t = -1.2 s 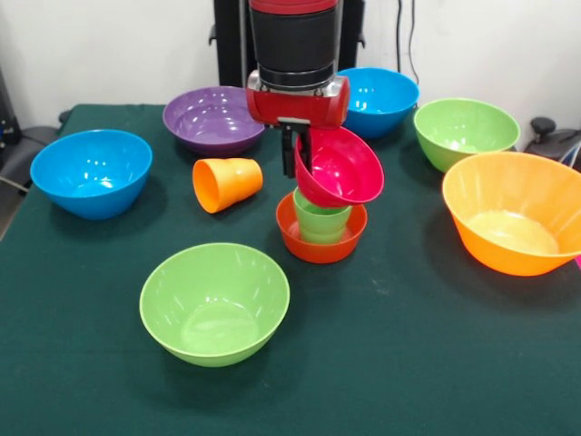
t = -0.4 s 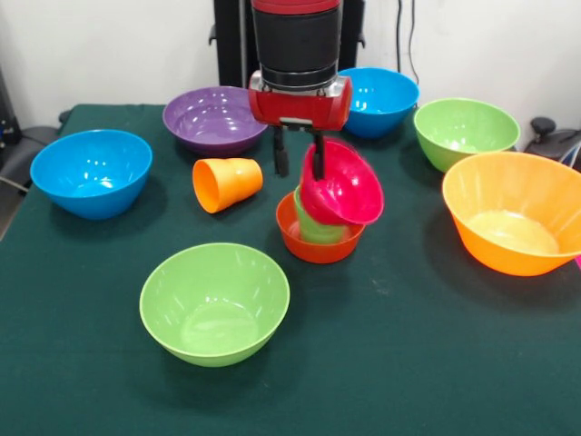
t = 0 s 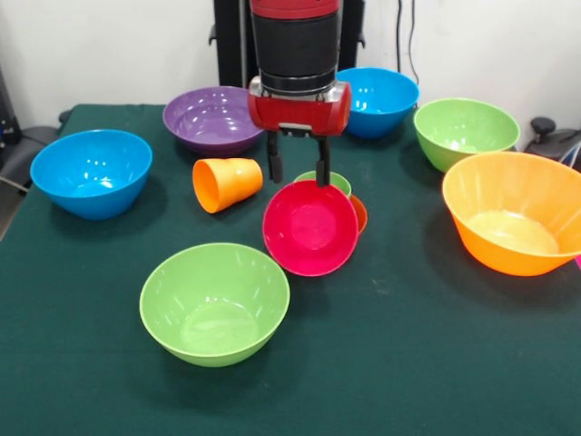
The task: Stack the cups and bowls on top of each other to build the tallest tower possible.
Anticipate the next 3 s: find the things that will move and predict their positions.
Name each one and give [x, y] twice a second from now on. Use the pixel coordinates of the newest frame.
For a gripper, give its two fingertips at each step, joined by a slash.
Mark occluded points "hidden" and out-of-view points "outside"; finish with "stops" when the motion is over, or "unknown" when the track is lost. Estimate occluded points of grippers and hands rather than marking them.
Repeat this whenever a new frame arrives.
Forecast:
small pink bowl: [310, 228] [307, 276] stops
gripper: [319, 187]/[285, 183] [319, 194]/[286, 190] [322, 197]/[290, 194] [325, 220]/[289, 218] [282, 192]/[244, 191] [223, 161]/[189, 160] [257, 151]/[223, 151]

